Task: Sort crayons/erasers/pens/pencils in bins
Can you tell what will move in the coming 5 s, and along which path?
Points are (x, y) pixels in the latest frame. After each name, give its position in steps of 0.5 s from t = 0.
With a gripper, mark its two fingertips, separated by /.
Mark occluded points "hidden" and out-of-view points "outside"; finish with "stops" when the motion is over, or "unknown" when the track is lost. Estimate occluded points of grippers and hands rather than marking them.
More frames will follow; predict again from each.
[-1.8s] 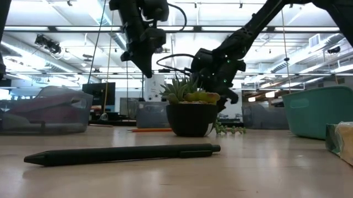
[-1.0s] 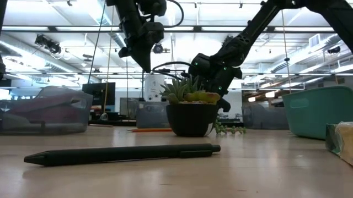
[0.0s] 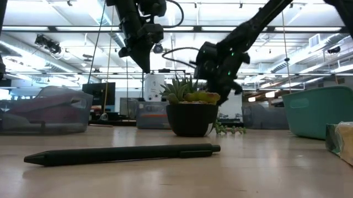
orange pencil: (178, 114) (215, 88) (242, 77) (256, 78) (264, 80) (268, 92) (268, 97) (267, 102) (267, 109) (268, 117) (269, 125)
robot's left gripper: (148, 73)/(148, 72) (150, 66)/(151, 66) (154, 56)/(155, 56) (155, 54)/(156, 54) (154, 54)/(155, 54) (154, 55)/(154, 55) (153, 56)/(153, 56) (149, 59)/(149, 59) (147, 60)/(147, 60) (146, 61)/(146, 61) (129, 68)/(131, 68)
robot's right gripper: (204, 115)/(203, 115) (238, 81)/(238, 81) (262, 67)/(264, 67) (266, 67)/(269, 67) (267, 67)/(270, 68) (262, 82)/(266, 83) (262, 89)/(266, 89) (263, 97)/(266, 97) (264, 98)/(268, 98) (248, 88)/(252, 88) (237, 85)/(244, 88)

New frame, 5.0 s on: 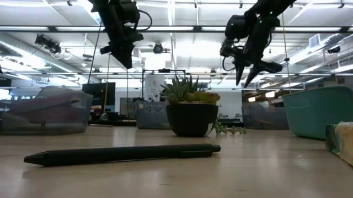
robot's left gripper: (129, 68)/(131, 68) (124, 70)/(130, 68) (114, 71)/(122, 69) (120, 59)/(128, 57) (133, 34)/(140, 29) (135, 31)/(140, 26) (134, 27)/(139, 22) (135, 25)/(139, 19) (133, 24)/(137, 19) (131, 25)/(135, 20) (129, 26)/(133, 21)
robot's right gripper: (237, 85)/(244, 88) (237, 111)/(251, 112) (227, 122)/(240, 124) (235, 128)/(248, 129) (233, 128)/(247, 128) (242, 129)/(253, 128) (240, 128)/(252, 128) (224, 123)/(235, 124) (229, 126)/(240, 127) (233, 129)/(244, 129) (235, 133)/(245, 134)

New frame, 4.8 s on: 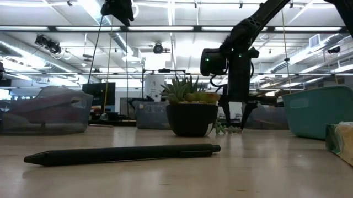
red crayon: (235, 130) (236, 130) (237, 129) (235, 111) (234, 92) (257, 93) (270, 96) (271, 104) (266, 119) (264, 122) (264, 122)
robot's left gripper: (129, 26)/(132, 21) (129, 26)/(133, 21) (133, 25)/(137, 19) (132, 25)/(137, 19) (136, 23)/(140, 18) (134, 24)/(138, 19) (133, 25)/(137, 19) (133, 24)/(138, 19) (133, 24)/(138, 19) (127, 33)/(132, 29) (119, 60)/(123, 59)
robot's right gripper: (231, 131)/(242, 133) (240, 133)/(245, 134) (243, 132)/(246, 132) (234, 117)/(237, 117) (233, 87)/(236, 87) (249, 90)/(251, 91) (261, 95)/(263, 95) (265, 103)/(268, 103) (262, 105)/(268, 107) (240, 83)/(247, 87) (228, 67)/(233, 73)

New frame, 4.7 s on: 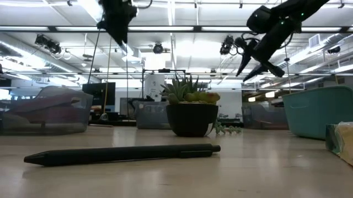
robot's left gripper: (121, 45)/(126, 43) (121, 72)/(124, 70) (118, 90)/(121, 89) (117, 95)/(118, 94) (137, 55)/(138, 53) (135, 18)/(135, 14) outside outside outside (144, 11)/outside (178, 87)/(187, 77)
robot's right gripper: (236, 76)/(242, 81) (225, 63)/(230, 69) (227, 56)/(232, 63) (235, 64)/(240, 69) (237, 67)/(243, 72) (225, 34)/(229, 44) outside outside outside outside outside

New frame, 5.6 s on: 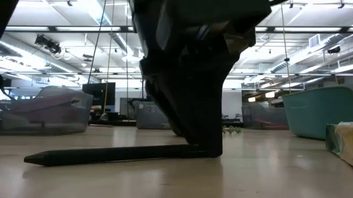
black pen: (122, 154) (122, 154) (112, 154) (109, 154) (107, 156) (106, 157) (106, 157) (106, 157) (106, 156) (103, 151) (101, 145)
robot's left gripper: (197, 154)/(212, 161) (185, 167)/(198, 173) (190, 172)/(193, 172) (215, 100)/(215, 100) (175, 54)/(175, 49) (44, 39)/(15, 19) outside outside outside outside outside
robot's right gripper: outside outside outside outside outside outside outside (246, 21)/(217, 58) (228, 128)/(203, 131) (212, 161)/(197, 156) (202, 162)/(197, 159)

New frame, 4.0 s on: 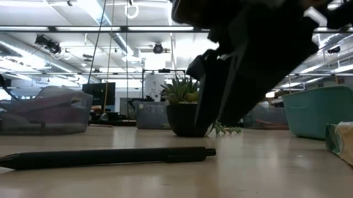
black pen: (106, 157) (103, 151) (101, 145) (98, 140) (107, 145) (110, 148) (104, 150) (99, 151) stops
robot's right gripper: (230, 123)/(203, 128) (211, 158)/(196, 154) (203, 163)/(197, 159) (195, 145)/(195, 144) (200, 140)/(200, 140) (164, 111)/(162, 112) (181, 142)/(176, 137) (174, 137)/(170, 133) (175, 135)/(168, 133) (171, 131)/(165, 128) (167, 135)/(162, 134)

